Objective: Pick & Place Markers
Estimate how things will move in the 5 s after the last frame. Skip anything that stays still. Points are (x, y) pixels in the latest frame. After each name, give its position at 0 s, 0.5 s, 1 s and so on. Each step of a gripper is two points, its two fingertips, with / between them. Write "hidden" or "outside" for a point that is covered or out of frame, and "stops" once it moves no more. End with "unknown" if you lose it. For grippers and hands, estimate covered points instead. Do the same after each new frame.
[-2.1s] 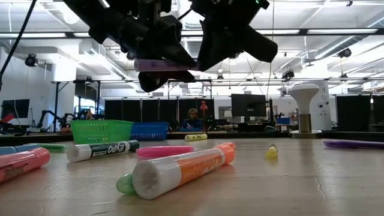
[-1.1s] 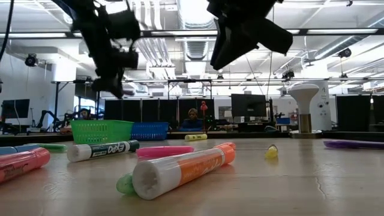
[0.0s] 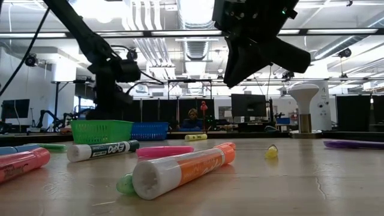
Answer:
robot's left gripper: (105, 119)/(103, 123) (134, 89)/(134, 89) (140, 70)/(140, 70) (136, 76)/(136, 76) (135, 80)/(135, 80) (134, 82)/(134, 82) (134, 83)/(134, 83) (134, 85)/(134, 85) (133, 85)/(133, 85) (133, 87)/(133, 87) (132, 90)/(132, 90)
robot's right gripper: (229, 87)/(227, 84) (251, 87)/(250, 86) (331, 99)/(331, 100) outside outside outside outside outside outside outside outside

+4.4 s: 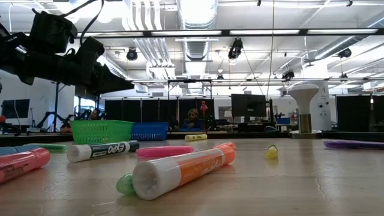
magenta highlighter: hidden hidden hidden hidden hidden hidden hidden (180, 94) (159, 90) (149, 81) (128, 94)
robot's left gripper: (133, 86)/(133, 86) (132, 90)/(132, 90) (131, 93)/(131, 93) (131, 94)/(131, 94) (131, 95)/(131, 95) (131, 94)/(131, 94) (133, 85)/(133, 85) (138, 81)/(137, 70) (148, 87)/(149, 75) (147, 91)/(148, 83) (116, 91)/(116, 93)
robot's right gripper: outside outside outside outside outside outside (254, 98)/(251, 95) (193, 103)/(190, 99) (170, 85)/(168, 81) (165, 83)/(162, 78) (201, 74)/(198, 66)

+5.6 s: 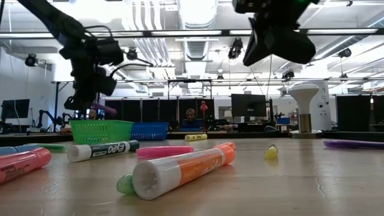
orange and white marker: (182, 170) (182, 170) (182, 170) (182, 170) (182, 170) (182, 170) (182, 170) (181, 170) (177, 172) (167, 172) (158, 98)
green highlighter: (143, 176) (143, 176) (143, 176) (143, 176) (143, 176) (143, 176) (143, 176) (143, 176) (143, 176) (134, 174) (141, 161)
robot's left gripper: (90, 104)/(89, 107) (94, 111)/(92, 116) (93, 114)/(92, 117) (100, 104)/(100, 109) (103, 100)/(104, 103) (138, 77)/(138, 76) (131, 62)/(131, 62) (129, 67)/(129, 67) (129, 72)/(129, 72) (129, 75)/(129, 75) (128, 78)/(128, 78)
robot's right gripper: (246, 65)/(246, 64) (250, 66)/(250, 65) (250, 67)/(250, 66) (250, 67)/(250, 66) (250, 66)/(249, 65) (259, 76)/(259, 75) (250, 84)/(250, 84) (234, 115)/(228, 117) (234, 165)/(217, 159) (228, 166)/(216, 163) (228, 104)/(226, 105)

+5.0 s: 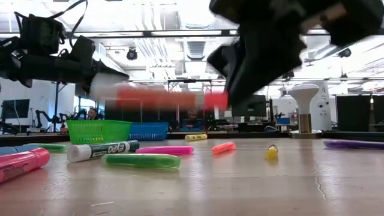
orange and white marker: (158, 98) (159, 104) (160, 110) hidden hidden hidden hidden hidden hidden hidden hidden
robot's left gripper: (128, 78)/(128, 78) (128, 80)/(128, 80) (127, 82)/(127, 82) (127, 86)/(127, 86) (127, 87)/(127, 87) (126, 91)/(126, 91) (127, 95)/(127, 95) (108, 96)/(108, 96) (55, 96)/(59, 90) (2, 112)/(11, 109) outside
robot's right gripper: (228, 104)/(226, 105) (195, 94)/(195, 94) (178, 113)/(178, 113) (166, 114)/(166, 114) (168, 117)/(169, 116) (175, 101)/(175, 101) (213, 62)/(213, 63) (243, 58)/(243, 58) stops

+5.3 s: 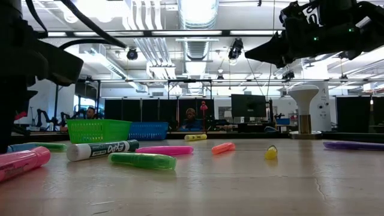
blue highlighter: (14, 150) (55, 127) (95, 105) hidden hidden hidden hidden hidden hidden hidden hidden
green highlighter: (44, 147) (44, 147) (44, 147) (44, 147) (44, 147) (44, 147) (44, 147) (44, 147) (37, 148) (29, 148) (82, 107)
robot's left gripper: outside (30, 118)/(29, 119) (109, 92)/(107, 94) (100, 112)/(99, 113) (100, 116)/(98, 119) (112, 100)/(111, 101) (93, 93)/(92, 93) (76, 123)/(75, 124) (67, 138)/(60, 142) (54, 148)/(48, 150) (104, 99)/(104, 99)

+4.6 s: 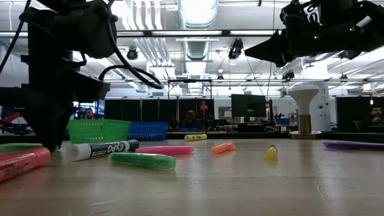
green highlighter: (28, 148) (96, 97) (102, 119) hidden hidden hidden hidden hidden hidden hidden hidden
robot's left gripper: (51, 148)/(48, 150) (114, 90)/(115, 91) (116, 112)/(117, 112) (123, 98)/(126, 98) (138, 68)/(138, 68) (127, 75)/(128, 75) (125, 86)/(125, 85) (123, 87)/(124, 86) (123, 87)/(124, 86) (123, 88)/(124, 87) (123, 91)/(123, 90)
robot's right gripper: (244, 53)/(244, 53) (244, 53)/(244, 53) (244, 53)/(244, 53) (244, 54)/(244, 54) (244, 55)/(244, 55) (252, 65)/(252, 65) (262, 63)/(258, 67) (262, 61)/(258, 67) (260, 39)/(255, 45) (262, 82)/(259, 83) (284, 132)/(270, 133)

